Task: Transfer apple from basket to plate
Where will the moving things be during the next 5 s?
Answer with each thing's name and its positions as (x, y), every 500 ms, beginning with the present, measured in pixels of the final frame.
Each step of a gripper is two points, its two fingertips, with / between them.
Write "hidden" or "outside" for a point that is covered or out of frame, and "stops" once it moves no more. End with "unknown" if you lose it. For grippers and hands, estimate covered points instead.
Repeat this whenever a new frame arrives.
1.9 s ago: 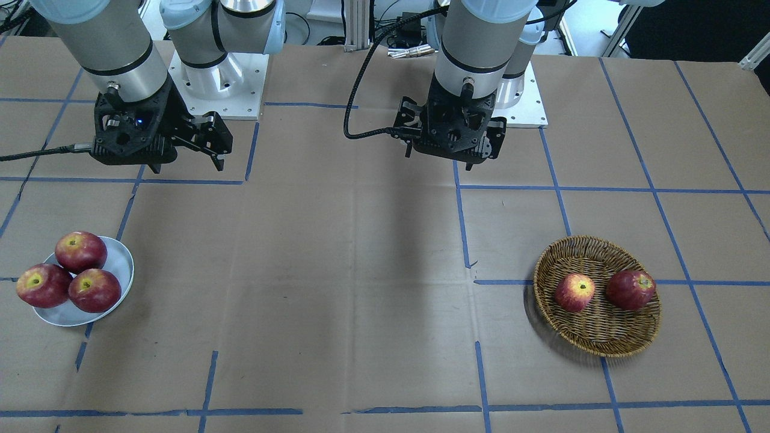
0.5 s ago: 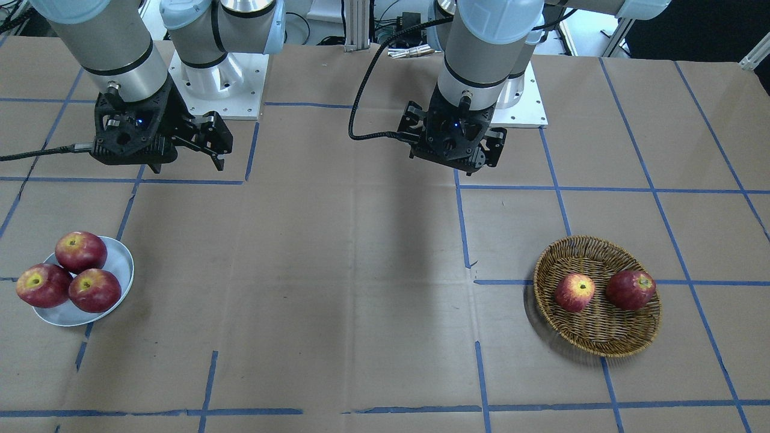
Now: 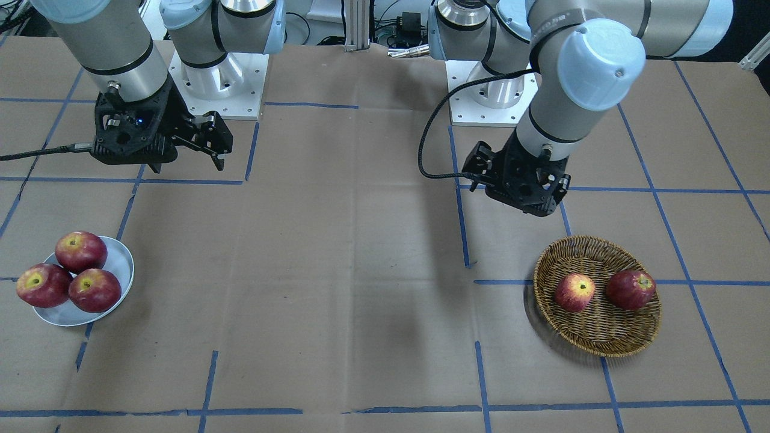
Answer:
red-yellow apple: (575, 292) (575, 292) (575, 292) (575, 292) (575, 292) (563, 289) (527, 278) (491, 267) (424, 266) (352, 266) (344, 270)
robot's left gripper: (520, 206)/(472, 186) (573, 253)/(529, 230) (595, 285)/(554, 261) (602, 296)/(561, 272) (597, 299)/(559, 277) (584, 296)/(564, 283) (579, 289)/(559, 277) (510, 265)/(488, 256) (417, 245)/(395, 240) (363, 259)/(342, 254) (346, 270)/(325, 264)

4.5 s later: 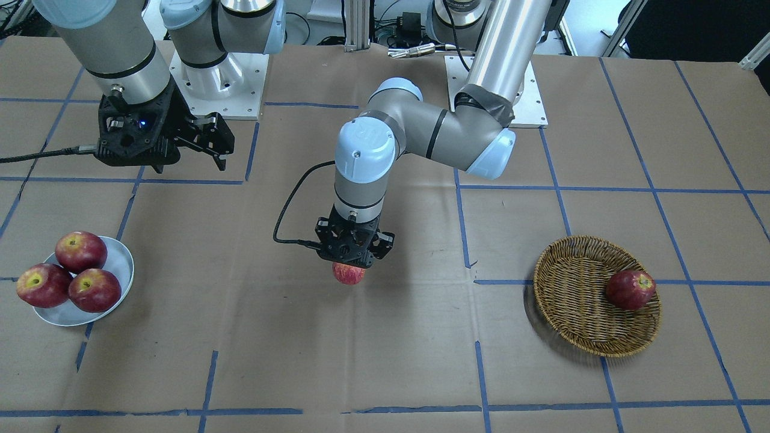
robot's left gripper: (361, 260)/(340, 254) (346, 270)/(325, 265) (346, 271)/(325, 265) (350, 269)/(323, 263) (361, 267)/(318, 256) (394, 252)/(348, 237) (471, 196)/(421, 179) (528, 135)/(473, 119) (532, 130)/(477, 114) stops
robot's right gripper: (222, 167)/(165, 169) (222, 167)/(165, 169) (222, 167)/(165, 169) (222, 167)/(165, 169) (222, 167)/(165, 169) (222, 167)/(165, 169) (223, 170)/(166, 172) (254, 197)/(197, 198) (323, 234)/(272, 235) (353, 257)/(306, 257) (363, 272)/(319, 273)

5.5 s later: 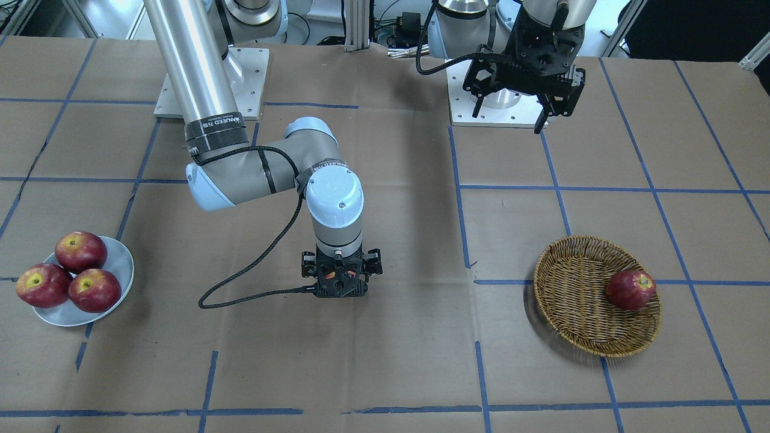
red-yellow apple: hidden hidden (280, 267) (206, 260) (115, 254) (87, 256) (59, 258) stops
robot's right gripper: (364, 276)/(322, 278) (355, 278)/(326, 278) (335, 275)/(306, 275) (225, 260)/(192, 260) (111, 251)/(76, 254) (72, 251)/(39, 256) (75, 259)/(42, 264) (77, 263)/(44, 268) (68, 259)/(11, 268) (113, 230)/(51, 240) (209, 185)/(150, 191)

